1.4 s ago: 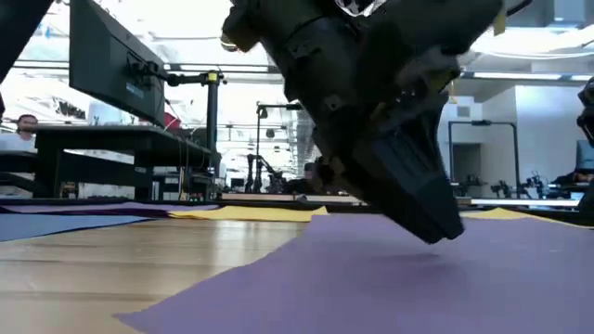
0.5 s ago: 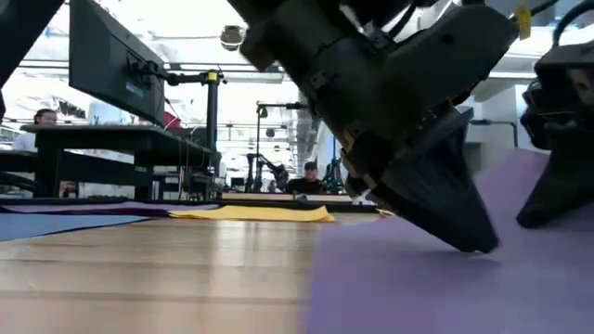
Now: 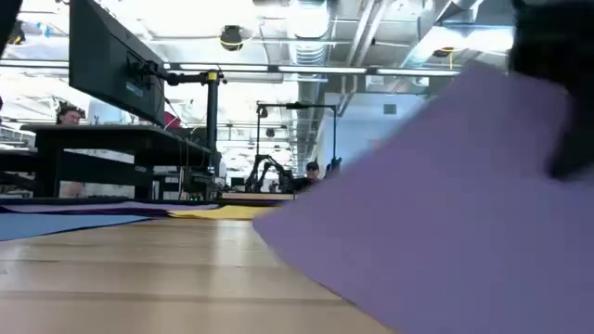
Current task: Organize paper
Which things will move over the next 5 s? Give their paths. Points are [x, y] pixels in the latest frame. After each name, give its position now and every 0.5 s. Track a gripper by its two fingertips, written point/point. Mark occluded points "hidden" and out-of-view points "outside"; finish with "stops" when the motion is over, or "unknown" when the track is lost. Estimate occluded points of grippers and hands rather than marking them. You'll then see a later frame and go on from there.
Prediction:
purple paper sheet: [464, 213] [342, 201] [220, 189] [97, 177] [121, 186] [125, 192] [125, 196] [125, 199] [121, 199] [110, 204] [110, 204]
right gripper: [551, 174]/[561, 180] [426, 163]/[433, 169] [301, 151]/[306, 157] [176, 139]/[179, 146] [173, 161]/[177, 165] [173, 163]/[179, 173] [174, 161]/[181, 177] [175, 157]/[185, 181] [178, 144]/[192, 179] [206, 161]/[214, 175] [177, 170]/[193, 181]

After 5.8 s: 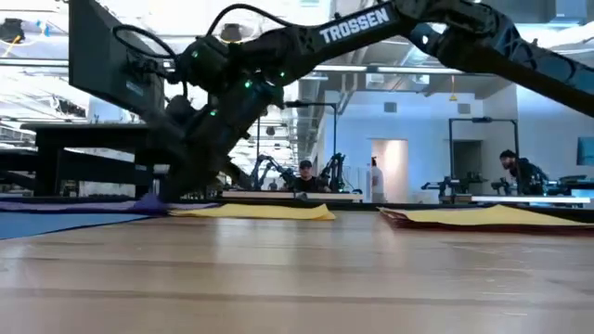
purple paper sheet: [107, 203] [104, 201] [106, 204] [107, 205] [107, 205] [107, 205] [107, 205] [107, 205] [111, 205] [126, 204] [116, 206]
right gripper: [160, 199]/[168, 201] [166, 194]/[171, 196] [148, 177]/[156, 178] [130, 164]/[140, 166] [113, 158]/[123, 161] [97, 153]/[106, 157] [97, 156]/[105, 160] [105, 173]/[113, 176] [125, 212]/[134, 214] [134, 209]/[141, 211] [104, 206]/[112, 209]

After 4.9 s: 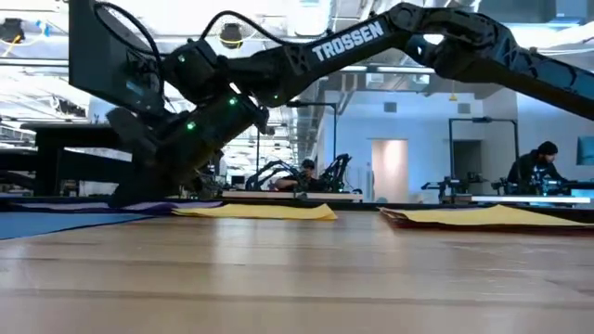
left gripper: outside outside outside outside [200, 30]/[204, 17] [212, 55]/[217, 42] [239, 74]/[246, 62] [252, 86]/[259, 75] [260, 102]/[266, 92] [243, 133]/[249, 123] [259, 141]/[266, 129]
right gripper: [109, 204]/[116, 207] [87, 212]/[94, 215] [104, 105]/[112, 110] [193, 79]/[200, 83] [297, 80]/[305, 83] [383, 91]/[390, 94] [434, 109]/[445, 117] [429, 148]/[438, 155] [420, 181]/[429, 185] [415, 203]/[426, 208] outside

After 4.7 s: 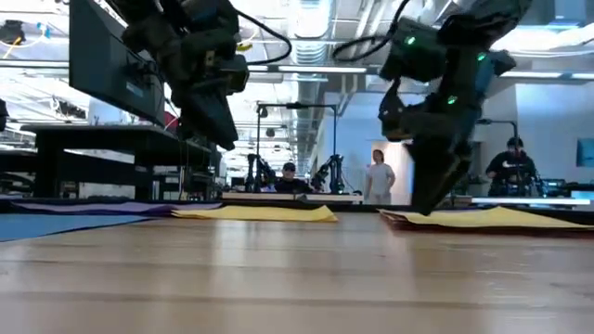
yellow paper sheet: [487, 218] [483, 220] [479, 223] [475, 225] [475, 225] [475, 225] [469, 224] [462, 224] [452, 224] [441, 222] [443, 216]
purple paper sheet: hidden hidden hidden [473, 223] [473, 223] [473, 223] [468, 223] [462, 223] [455, 223] [448, 222] [446, 219]
stack of mixed colored paper: [490, 225] [486, 228] [481, 231] [478, 233] [478, 233] [478, 233] [475, 232] [472, 232] [468, 232] [464, 230] [462, 229]
left gripper: [229, 149]/[236, 139] [279, 136]/[286, 122] [328, 122]/[337, 105] [379, 127]/[392, 108] [434, 207]/[461, 195] [440, 223]/[461, 210] [441, 211]/[461, 199] [443, 199]/[461, 188] [430, 229]/[444, 225] [433, 233]/[446, 229] [439, 225]/[453, 221]
right gripper: [414, 209]/[426, 215] outside outside outside outside outside outside [592, 215]/[592, 237] [578, 215]/[589, 239] [532, 208]/[555, 232] [499, 200]/[515, 215]

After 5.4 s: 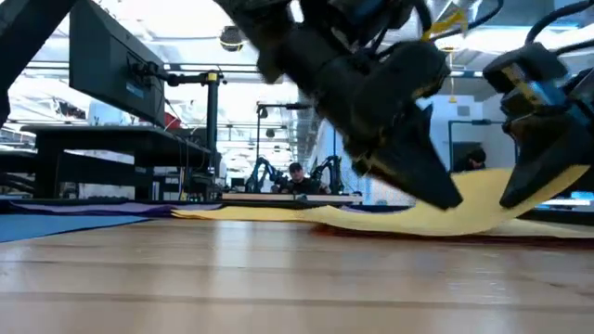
yellow paper sheet: [459, 208] [440, 149] [395, 113] [333, 108] [279, 93] [318, 97] [357, 100] [427, 190] [343, 258] [334, 260] [356, 264]
purple paper sheet: [450, 212] hidden [399, 148] [375, 132] [304, 115] [323, 132] [342, 148] [399, 199] [381, 237] [381, 237] [403, 237]
left gripper: [445, 209]/[459, 203] [338, 69]/[345, 65] outside outside [147, 18]/[152, 14] [167, 35]/[172, 27] [187, 52]/[192, 41] [253, 91]/[261, 80] [273, 121]/[283, 107] [243, 167]/[256, 158] [271, 228]/[288, 218]
right gripper: [503, 205]/[513, 206] [486, 113]/[495, 116] [427, 57]/[435, 61] [356, 43]/[360, 48] [302, 22]/[306, 29] [345, 31]/[352, 37] [388, 40]/[397, 45] [523, 122]/[534, 124] [592, 153]/[592, 162] [470, 141]/[477, 146] [441, 198]/[458, 215]

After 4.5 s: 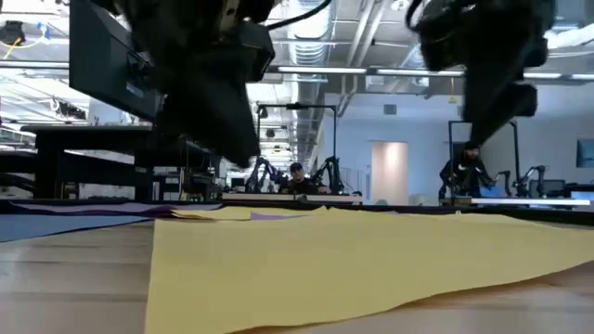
yellow paper sheet: [334, 260] [356, 264] [366, 263] [371, 261] [400, 225] [400, 223] [392, 233] [374, 257] [350, 260] [361, 250] [376, 234]
purple paper sheet: [381, 237] [403, 237] [408, 237] [408, 237] [416, 234] [418, 234] [418, 234] hidden [418, 234] hidden hidden
left gripper: [243, 167]/[256, 158] [271, 228]/[288, 218] [279, 243]/[296, 233] [280, 243]/[296, 234] [280, 243]/[296, 234] [280, 243]/[296, 234] [279, 242]/[295, 234] [277, 243]/[292, 235] [269, 243]/[284, 235] [271, 243]/[286, 234] [258, 218]/[271, 210]
right gripper: [470, 141]/[477, 146] [441, 198]/[458, 215] [434, 218]/[453, 231] [434, 225]/[451, 229] [400, 198]/[414, 205] [390, 195]/[403, 203] [395, 195]/[410, 206] [407, 176]/[423, 198] [404, 192]/[427, 216] [383, 182]/[414, 209] [379, 177]/[404, 192]

